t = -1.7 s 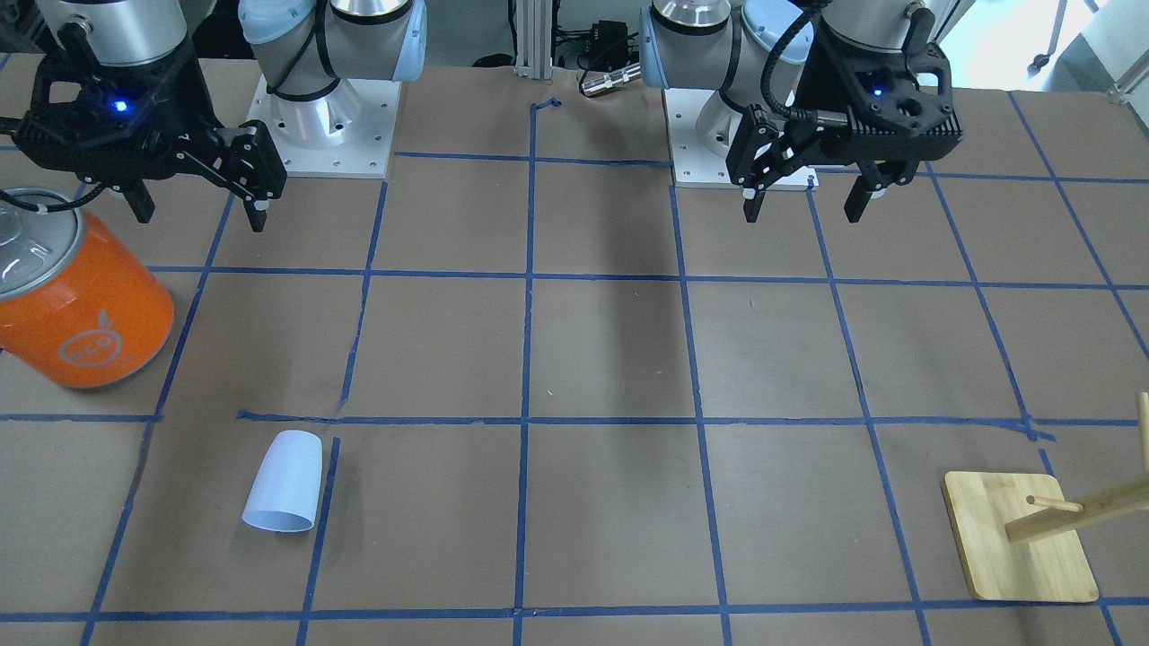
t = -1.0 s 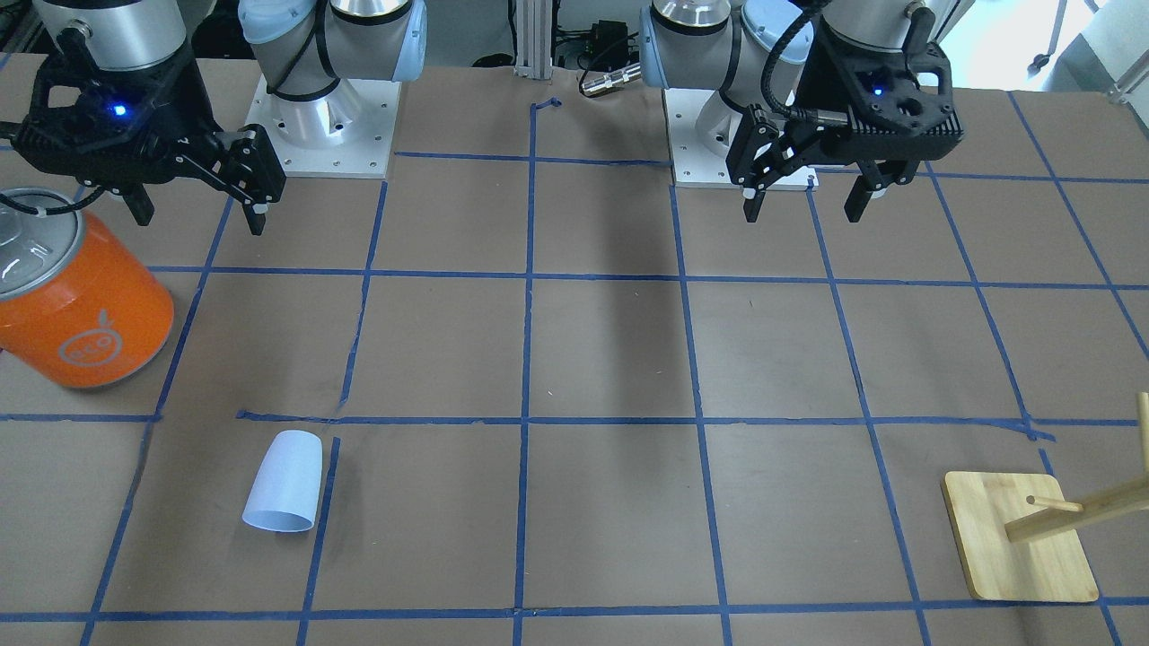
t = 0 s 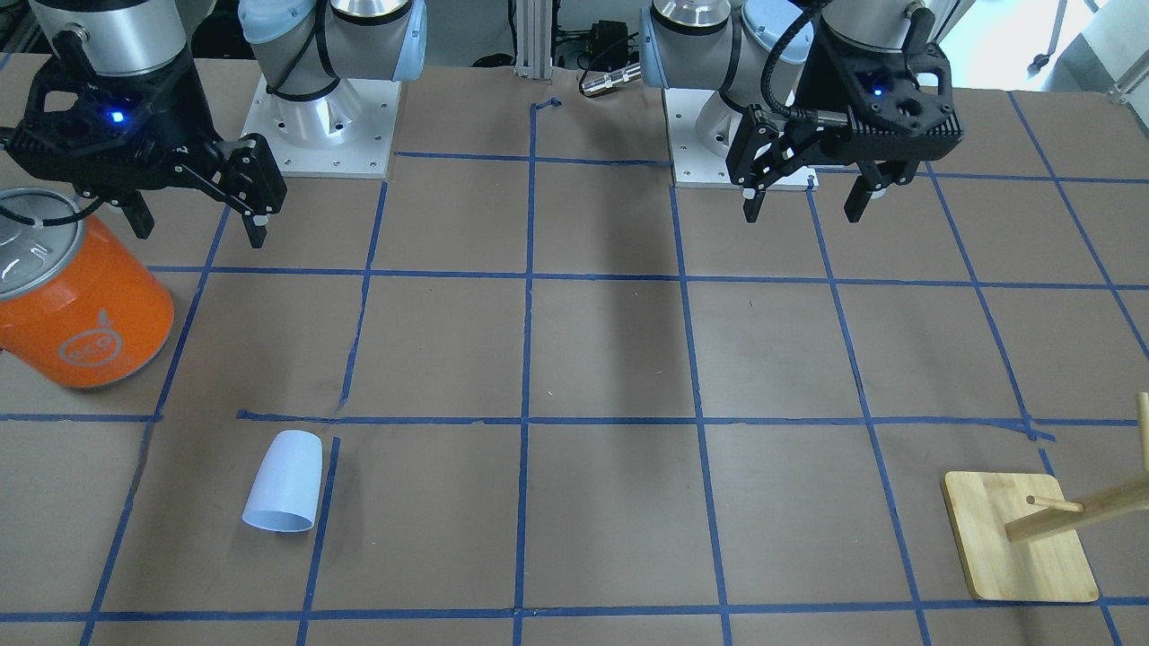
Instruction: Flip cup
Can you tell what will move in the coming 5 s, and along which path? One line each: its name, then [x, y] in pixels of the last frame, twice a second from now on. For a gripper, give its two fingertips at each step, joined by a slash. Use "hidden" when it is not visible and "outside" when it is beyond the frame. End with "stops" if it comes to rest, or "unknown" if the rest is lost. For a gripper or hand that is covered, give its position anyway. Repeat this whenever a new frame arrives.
robot's right gripper: [260, 278]/[158, 270] [263, 336]/[164, 328] [270, 382]/[174, 374] [265, 406]/[171, 398] [265, 433]/[173, 426] [269, 440]/[177, 433] [271, 468]/[181, 461] [284, 468]/[197, 463] [296, 465]/[212, 461] [301, 477]/[219, 473] [306, 484]/[226, 480]

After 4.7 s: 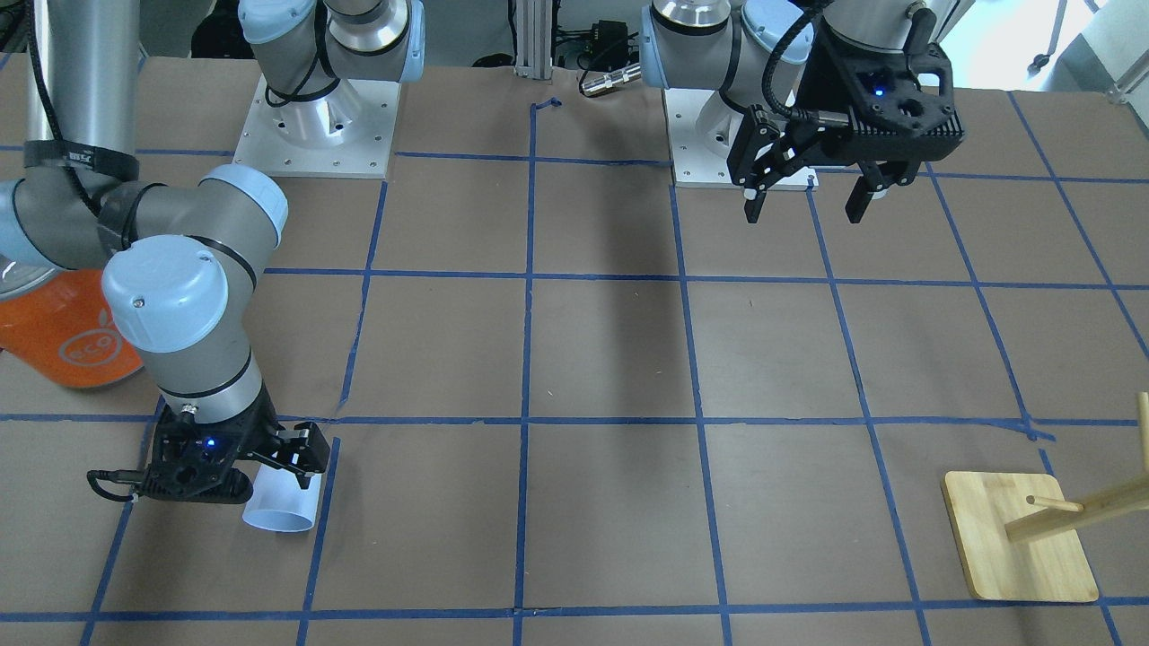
light blue cup: [284, 483] [284, 483] [284, 483] [284, 483] [284, 483] [284, 483] [282, 480] [280, 476] [299, 470] [371, 455] [456, 435]
robot's right gripper: [303, 481]/[221, 477] [311, 480]/[232, 477] [316, 490]/[239, 486] [319, 500]/[244, 497] [322, 506]/[247, 502] [324, 505]/[250, 502] [318, 505]/[262, 503] [294, 507]/[271, 506] [313, 490]/[290, 490] [393, 463]/[371, 466] [468, 437]/[448, 446]

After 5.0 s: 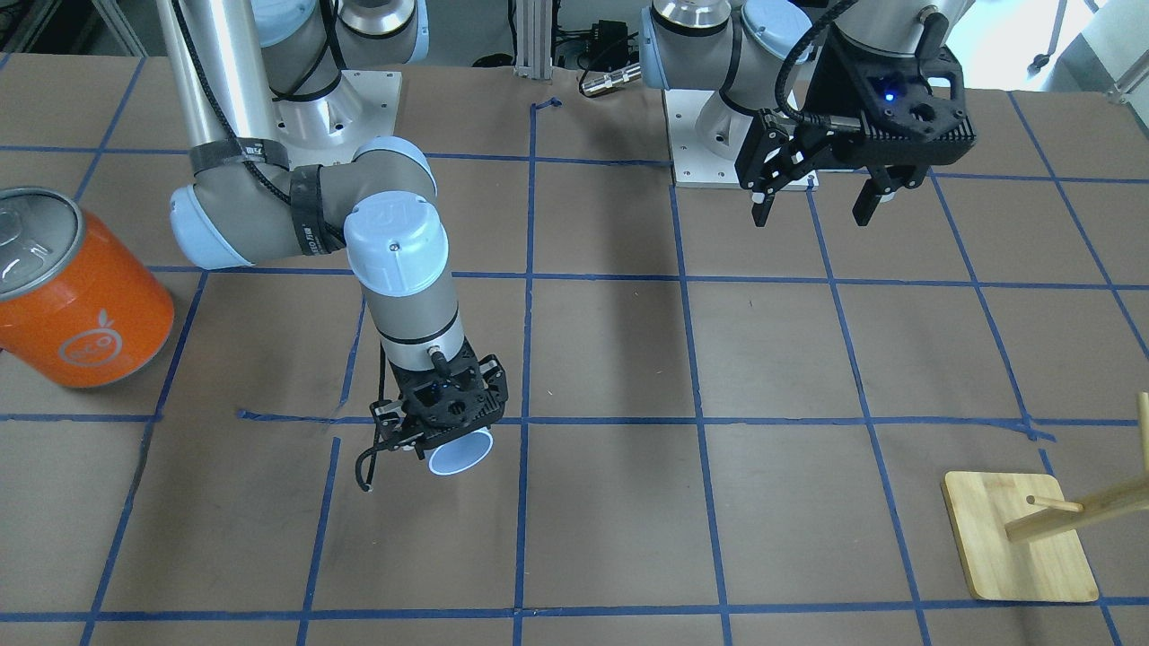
light blue cup: [452, 436] [487, 426] [522, 416] [557, 406] [567, 408] [577, 411] stops
robot's left gripper: [854, 220]/[761, 221] [853, 220]/[761, 220] [854, 220]/[761, 221] [853, 220]/[760, 221] [853, 220]/[760, 220] [852, 219]/[759, 220] [852, 220]/[759, 220] [843, 224]/[751, 223] [799, 250]/[714, 247] [730, 331]/[657, 324] [670, 378]/[607, 368]
robot's right gripper: [461, 439]/[441, 447] [537, 403]/[525, 418] [563, 390]/[560, 407] [579, 400]/[581, 416] [588, 407]/[590, 423] [583, 387]/[586, 439] [523, 365]/[511, 430] [446, 352]/[411, 421] [429, 355]/[370, 415] [415, 356]/[339, 400] [386, 356]/[296, 379]

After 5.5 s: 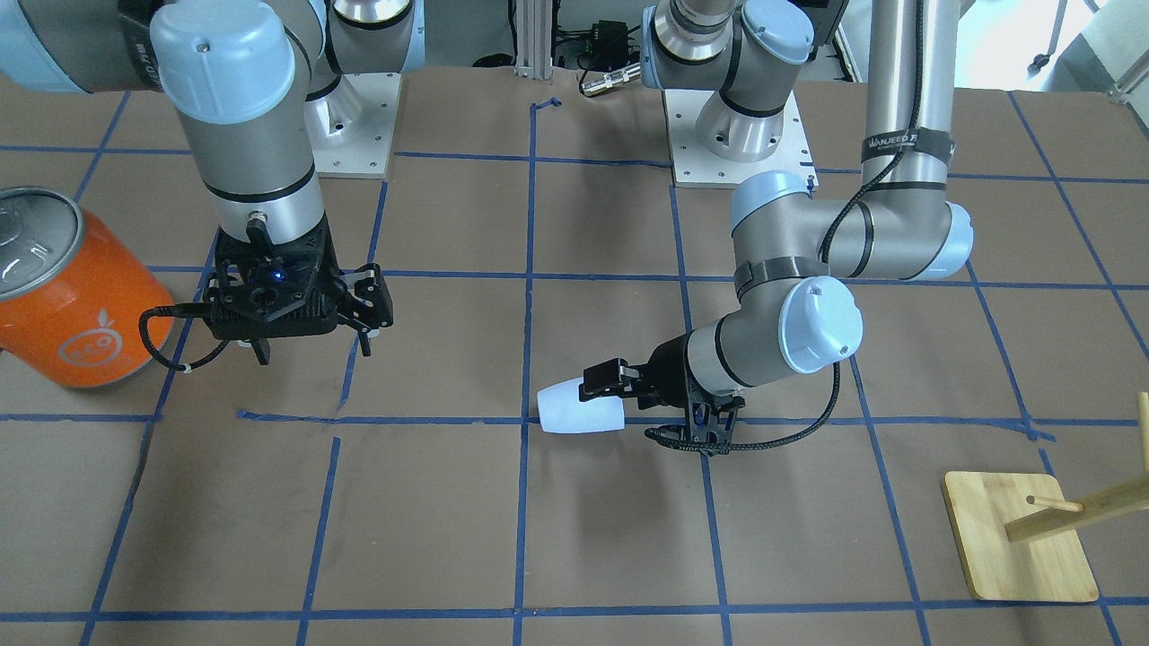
light blue cup: [582, 406] [572, 405] [570, 405] [649, 426] [728, 446] [803, 492] [858, 530] [841, 526] [832, 506] [826, 496] [824, 493]
robot's left gripper: [635, 402]/[580, 394] [606, 403]/[558, 397] [567, 398]/[558, 396] [603, 411]/[600, 411] [701, 430]/[698, 430] [788, 469]/[785, 469] [832, 526]/[829, 526] [812, 522]/[809, 522] [813, 501]/[810, 502] [807, 491]/[802, 491] [840, 473]/[786, 480]
robot's right gripper: [364, 351]/[273, 359] [357, 341]/[267, 342] [347, 221]/[256, 219] [346, 236]/[260, 222] [331, 219]/[244, 199] [320, 183]/[233, 161] [316, 175]/[227, 153] [309, 180]/[214, 163] [318, 240]/[217, 232] [294, 247]/[192, 237] [289, 248]/[188, 238]

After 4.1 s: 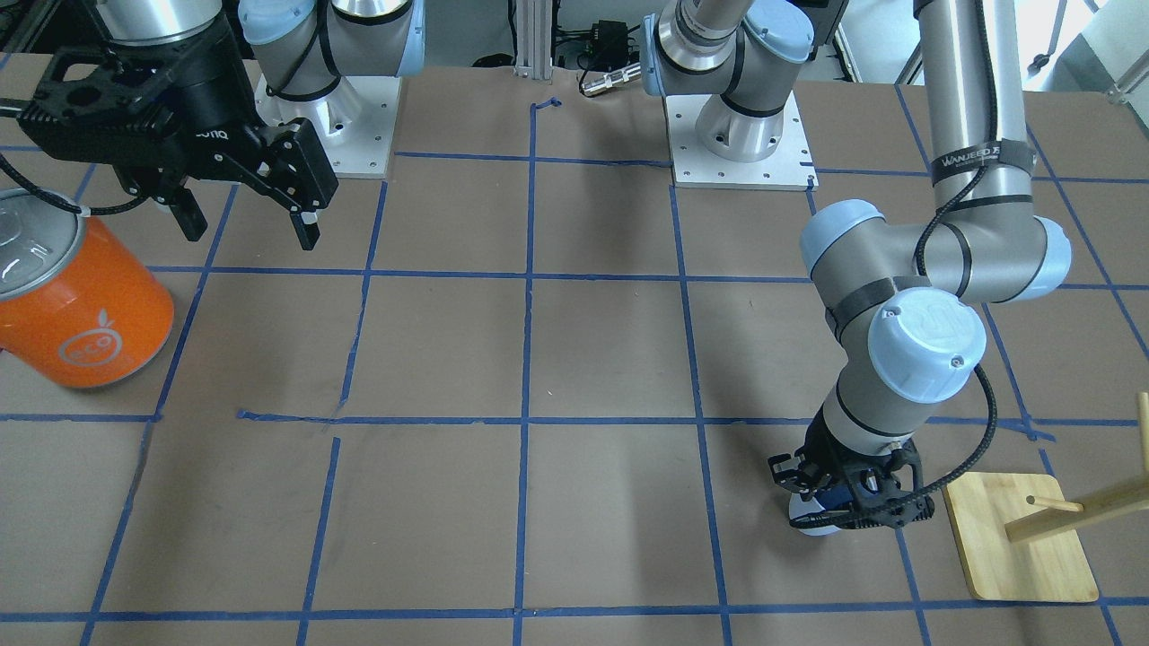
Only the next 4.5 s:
robot's left gripper: [808, 497]/[805, 497] [811, 491]/[803, 492] [845, 450]/[776, 457] [876, 319]/[781, 325] [843, 225]/[743, 230] [810, 240]/[708, 241] [784, 243]/[685, 238] [782, 236]/[685, 231] stops
robot's right gripper: [311, 245]/[209, 237] [293, 249]/[192, 239] [288, 247]/[187, 237] [291, 253]/[190, 243] [292, 263]/[192, 254] stops

